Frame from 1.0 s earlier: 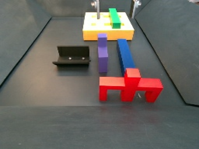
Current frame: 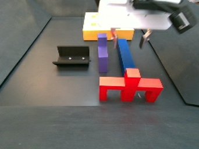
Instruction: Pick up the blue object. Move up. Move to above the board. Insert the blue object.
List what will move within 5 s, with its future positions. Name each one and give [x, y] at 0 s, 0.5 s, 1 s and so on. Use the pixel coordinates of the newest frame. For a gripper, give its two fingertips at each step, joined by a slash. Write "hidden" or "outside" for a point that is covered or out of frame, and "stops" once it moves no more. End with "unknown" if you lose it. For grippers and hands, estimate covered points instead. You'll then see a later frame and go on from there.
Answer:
long blue block: [126, 58] [126, 58] [126, 58] [128, 58] [129, 58] [129, 58] [131, 48] [140, 24] [152, 1] hidden hidden
gripper: [114, 47]/[139, 48] [116, 54]/[139, 54] [115, 58]/[137, 59] [121, 59]/[131, 59] [122, 58]/[132, 58] [123, 59]/[133, 59] [122, 55]/[132, 55] [125, 36]/[137, 36] outside outside outside

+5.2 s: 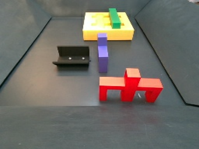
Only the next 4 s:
long blue block: hidden hidden hidden [104, 2] [103, 10] [101, 16] [100, 18] stops
gripper: outside outside outside outside [97, 8]/[105, 9] [97, 16]/[104, 17] [95, 16]/[102, 17] [96, 16]/[103, 17] [96, 18]/[104, 18]

